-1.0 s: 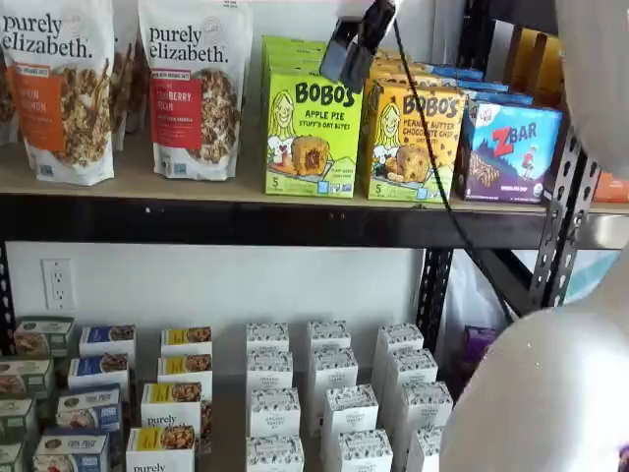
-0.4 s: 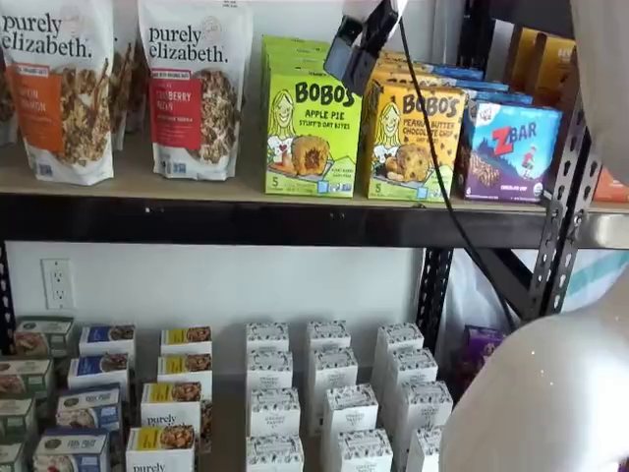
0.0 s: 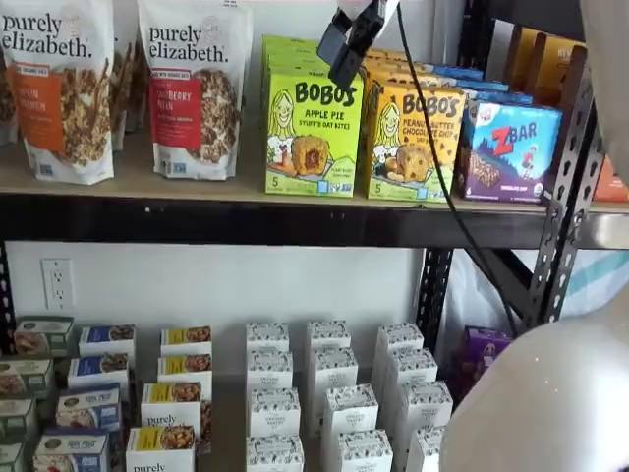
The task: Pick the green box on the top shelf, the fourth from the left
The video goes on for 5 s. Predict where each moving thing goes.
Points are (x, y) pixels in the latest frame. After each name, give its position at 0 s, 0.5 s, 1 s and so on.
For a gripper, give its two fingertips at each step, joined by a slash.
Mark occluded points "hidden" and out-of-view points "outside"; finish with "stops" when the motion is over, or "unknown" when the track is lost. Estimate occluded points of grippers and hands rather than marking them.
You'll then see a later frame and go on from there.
robot gripper: (339, 87)/(325, 60) (329, 80)/(320, 52) (332, 86)/(324, 57) (339, 97)/(331, 67) (339, 108)/(331, 77) (339, 118)/(331, 87) (339, 123)/(331, 92) (338, 126)/(331, 95) (336, 123)/(331, 103) stops

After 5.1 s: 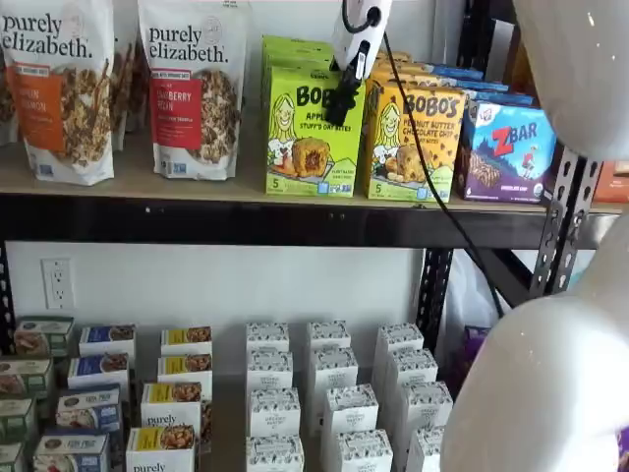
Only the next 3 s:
green Bobo's apple pie box: (314, 132) (313, 130) (317, 129) (320, 128) (324, 126) (329, 120) (341, 109)
robot gripper: (334, 123)/(331, 106) (334, 121)/(331, 104) (336, 116)/(333, 100) (339, 110)/(335, 95) (342, 105)/(338, 90) (347, 98)/(342, 84) (363, 87)/(357, 73)

